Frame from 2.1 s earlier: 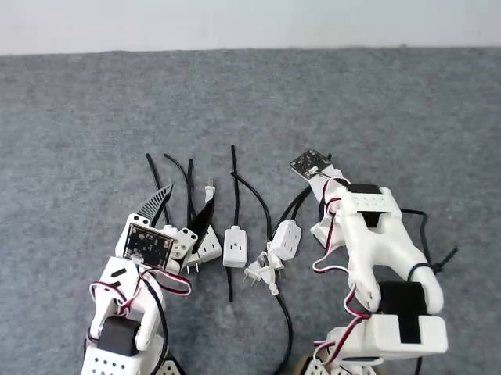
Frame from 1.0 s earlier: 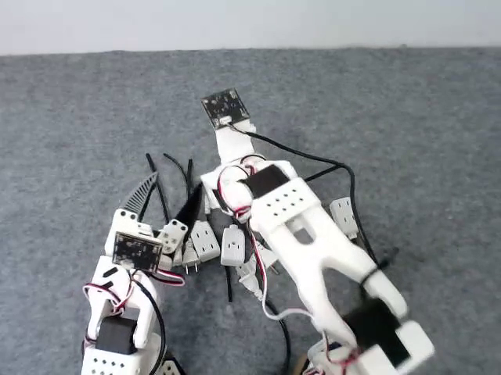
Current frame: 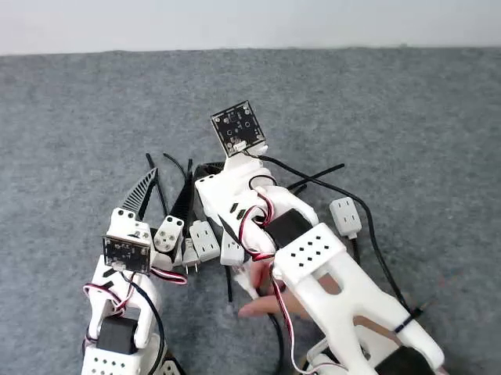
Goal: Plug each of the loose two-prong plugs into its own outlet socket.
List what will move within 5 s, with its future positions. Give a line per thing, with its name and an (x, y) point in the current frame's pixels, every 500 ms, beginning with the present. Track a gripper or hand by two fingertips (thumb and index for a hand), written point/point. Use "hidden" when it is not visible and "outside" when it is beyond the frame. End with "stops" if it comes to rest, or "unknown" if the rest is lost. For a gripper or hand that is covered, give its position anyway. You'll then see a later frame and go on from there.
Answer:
white two-prong plug with black cord: (255, 295) (322, 239) (362, 208) (360, 213) (351, 214) (388, 162) (396, 120) (395, 99) stops
white outlet socket with black cord: (348, 225) (348, 225) (345, 225) (340, 225) (339, 227) (367, 159) (389, 103) (399, 74) stops
left gripper: (157, 167)/(191, 172) (157, 167)/(191, 172) (157, 167)/(191, 172) (157, 167)/(191, 172) (157, 167)/(191, 172) (157, 167)/(191, 172) (157, 167)/(191, 172) (157, 167)/(191, 172) (155, 167)/(189, 172) (147, 174)/(184, 180) (140, 193)/(181, 201)
right gripper: (203, 167)/(238, 155) (203, 167)/(238, 155) (203, 167)/(238, 155) (203, 167)/(238, 155) (203, 167)/(238, 155) (203, 167)/(238, 155) (203, 168)/(238, 156) (203, 168)/(238, 155) (223, 152)/(262, 141) (284, 153)/(325, 147) (319, 198)/(359, 191)
human hand: (240, 312)/(252, 280) (313, 241)/(326, 224) (355, 200)/(369, 193) (346, 205)/(359, 198) (333, 211)/(341, 197) (385, 175)/(389, 154) outside outside outside outside outside

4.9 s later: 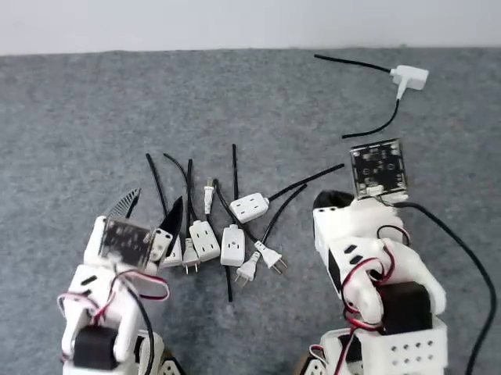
white two-prong plug with black cord: (254, 238) (254, 238) (254, 238) (254, 238) (254, 236) (254, 234) (256, 233) (261, 228) (267, 223) stops
left gripper: (140, 187)/(182, 196) (138, 215)/(177, 221) (154, 218)/(190, 229) (145, 219)/(183, 229) (135, 219)/(174, 227) stops
right gripper: (325, 192)/(366, 187) (296, 220)/(330, 209) (263, 233)/(295, 219) (250, 243)/(278, 228) (250, 252)/(271, 239) (251, 256)/(266, 246) (254, 254)/(266, 247) (261, 248)/(274, 241) (269, 241)/(281, 236) (275, 236)/(287, 231) (273, 237)/(284, 232)

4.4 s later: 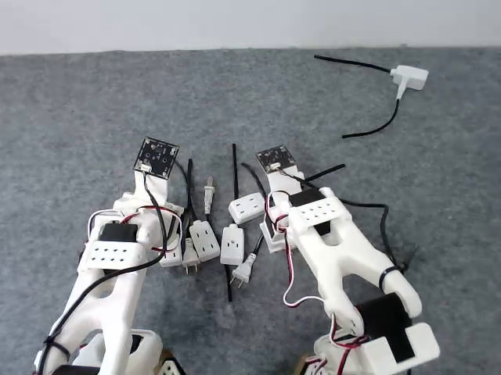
white two-prong plug with black cord: (271, 219) (268, 219) (265, 220) (260, 203) (249, 160) (239, 116) (219, 138) (197, 176) (220, 206) (234, 220) (246, 205)
left gripper: (135, 219)/(174, 227) (135, 219)/(174, 227) (135, 219)/(174, 227) (142, 210)/(182, 221) (161, 189)/(202, 206) (180, 168)/(222, 191) (182, 173)/(225, 203) (180, 184)/(222, 223) (167, 182)/(213, 211) (163, 179)/(209, 196) (186, 190)/(224, 221)
right gripper: (276, 236)/(287, 231) (273, 237)/(285, 232) (271, 237)/(282, 232) (266, 223)/(278, 217) (256, 188)/(271, 179) (247, 153)/(264, 142) (226, 173)/(242, 161) (201, 207)/(216, 193) (198, 227)/(215, 209) (209, 242)/(226, 219) (213, 221)/(233, 200)

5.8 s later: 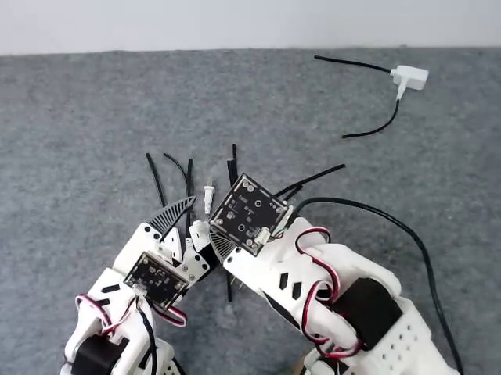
white two-prong plug with black cord: (234, 205) (240, 205) (242, 207) (252, 195) (254, 174) (254, 152) (236, 170) (226, 181) (217, 189) (204, 190) (184, 199)
left gripper: (196, 196)/(231, 230) (186, 194)/(224, 225) (185, 192)/(225, 223) (180, 187)/(218, 220) (167, 182)/(207, 205) (152, 177)/(194, 187) (99, 180)/(144, 179) (100, 181)/(144, 179) (101, 181)/(144, 179) (99, 182)/(142, 179) (60, 181)/(106, 172)
right gripper: (210, 227)/(225, 208) (208, 227)/(225, 208) (209, 230)/(226, 211) (225, 223)/(241, 209) (236, 205)/(251, 195) (245, 184)/(260, 179) (225, 199)/(239, 193) (216, 209)/(230, 203) (208, 217)/(222, 211) (201, 219)/(214, 211) (187, 227)/(200, 218)

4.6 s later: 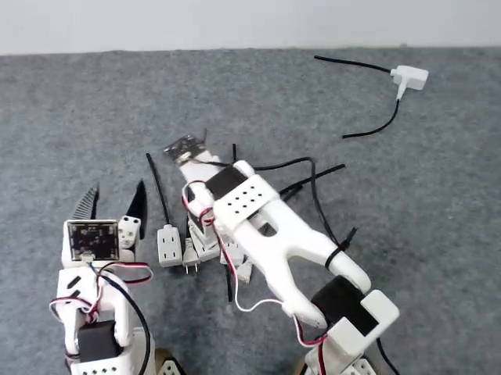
white two-prong plug with black cord: (202, 191) (180, 201) (177, 206) (179, 206) (185, 202) (180, 207) (181, 208) (184, 208) (187, 208) (189, 208) (196, 203)
left gripper: (99, 182)/(142, 179) (50, 181)/(97, 170) (41, 183)/(89, 171) (35, 184)/(85, 171) (35, 184)/(85, 171) (35, 184)/(85, 171) (35, 184)/(85, 171) (35, 184)/(85, 171) (35, 184)/(85, 171) (40, 184)/(88, 172) (46, 183)/(95, 172)
right gripper: (200, 219)/(213, 211) (184, 229)/(196, 220) (182, 232)/(195, 223) (185, 233)/(197, 224) (190, 231)/(203, 222) (185, 233)/(197, 224) (186, 234)/(198, 225) (188, 235)/(201, 226) (191, 236)/(204, 226) (193, 236)/(205, 226) (194, 233)/(215, 219)

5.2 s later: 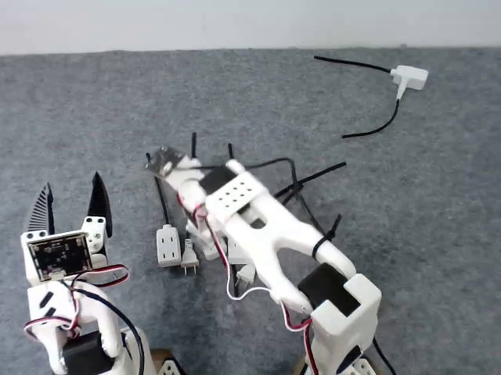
left gripper: (48, 182)/(97, 171) (67, 193)/(115, 189) (86, 204)/(134, 207) (103, 213)/(149, 219) (99, 217)/(149, 218) (95, 216)/(145, 217) stops
right gripper: (194, 230)/(222, 215) (238, 228)/(273, 205) (281, 225)/(325, 196) (324, 222)/(377, 205) (283, 233)/(326, 215) (237, 263)/(272, 247) (238, 266)/(267, 253) (238, 269)/(263, 258) (238, 271)/(260, 263) (238, 274)/(259, 265) (237, 277)/(258, 266)

